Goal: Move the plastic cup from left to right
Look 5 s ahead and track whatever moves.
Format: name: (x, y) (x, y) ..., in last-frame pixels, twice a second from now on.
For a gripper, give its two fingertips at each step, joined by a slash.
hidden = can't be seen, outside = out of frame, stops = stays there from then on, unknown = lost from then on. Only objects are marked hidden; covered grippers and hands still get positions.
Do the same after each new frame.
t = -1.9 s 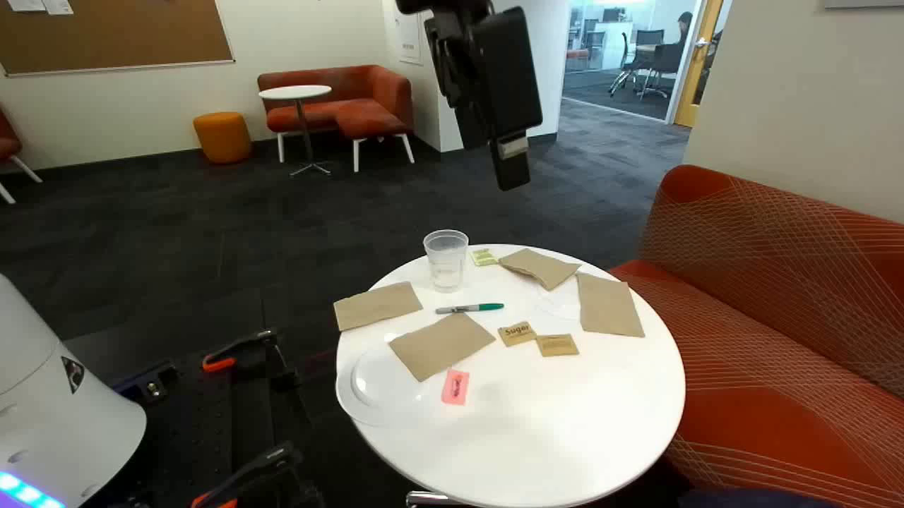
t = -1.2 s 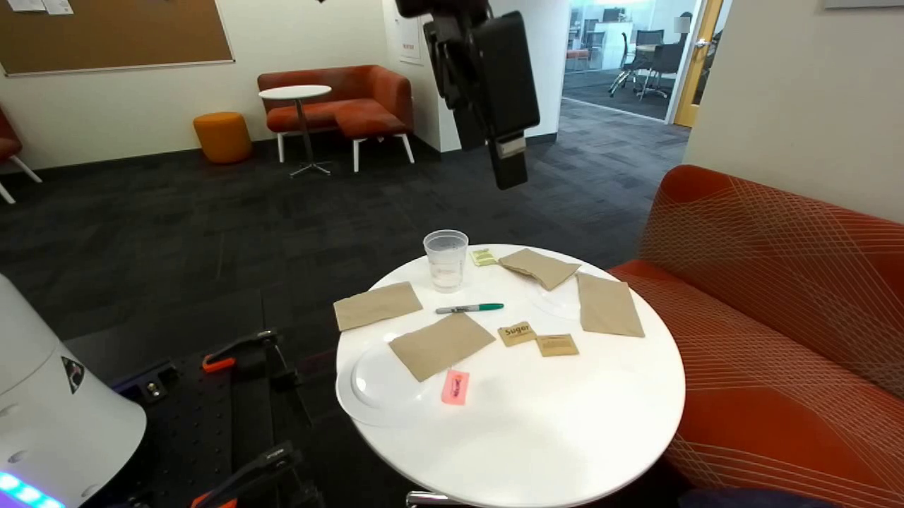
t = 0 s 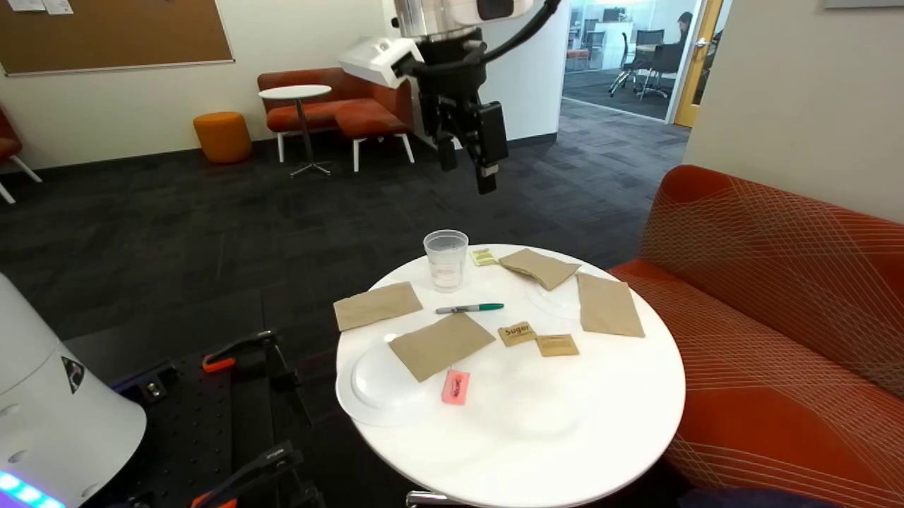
gripper: (488, 190)/(452, 170) (487, 200)/(452, 182) (479, 208)/(445, 190) (471, 221)/(441, 202) (469, 234)/(443, 216) (470, 244)/(444, 226) (476, 256)/(451, 238) (477, 266)/(452, 247) (476, 273)/(452, 254) (471, 278)/(456, 266) (465, 275)/(463, 274)

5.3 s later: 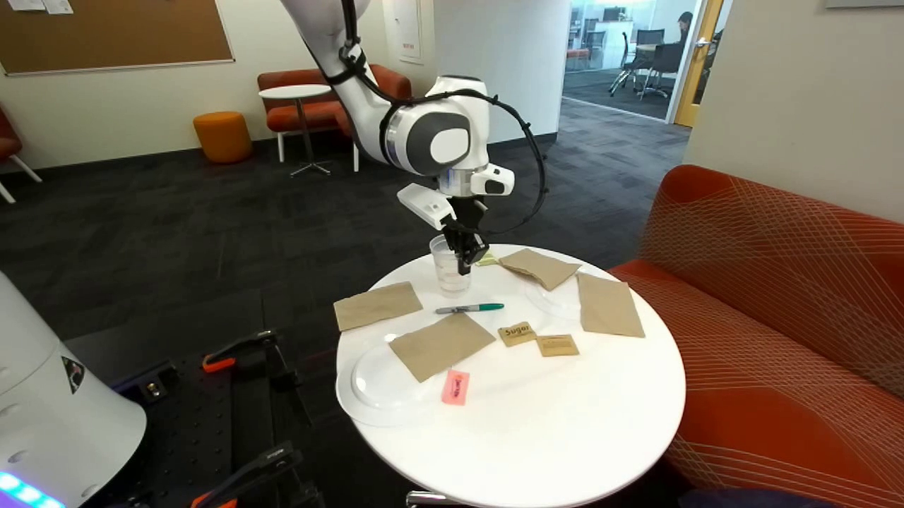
clear plastic cup: (452, 262) (461, 241) (493, 210) (529, 208) (546, 224) (546, 244) (545, 259) (545, 275) (549, 294) (556, 311) (565, 323)
gripper: (466, 273)/(465, 272) (476, 250)/(475, 249) (507, 216)/(505, 215) (549, 212)/(548, 211) (566, 233)/(565, 232) (569, 254)/(567, 252) (570, 270)/(567, 269) (570, 288)/(568, 287) (572, 309)/(570, 307) (580, 330)/(577, 328) (592, 342)/(590, 340)

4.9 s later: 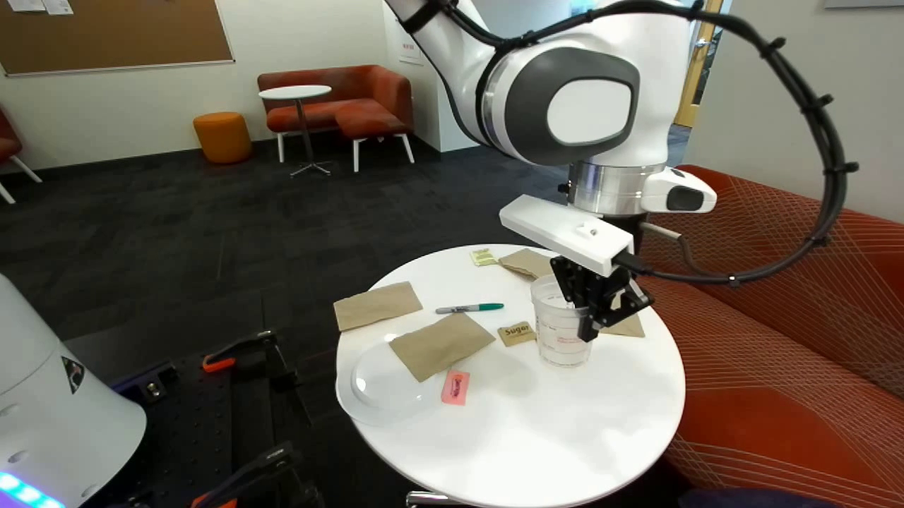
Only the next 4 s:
clear plastic cup: (564, 319) (568, 332) (569, 346) (569, 360) (566, 360) stops
gripper: (590, 339)/(588, 337) (594, 352)/(592, 350) (595, 367)/(592, 365) (595, 384)/(592, 382) (590, 382)/(587, 380) (606, 387)/(577, 365) (635, 356)/(576, 319) (632, 297)/(568, 266) (625, 243)/(557, 218)

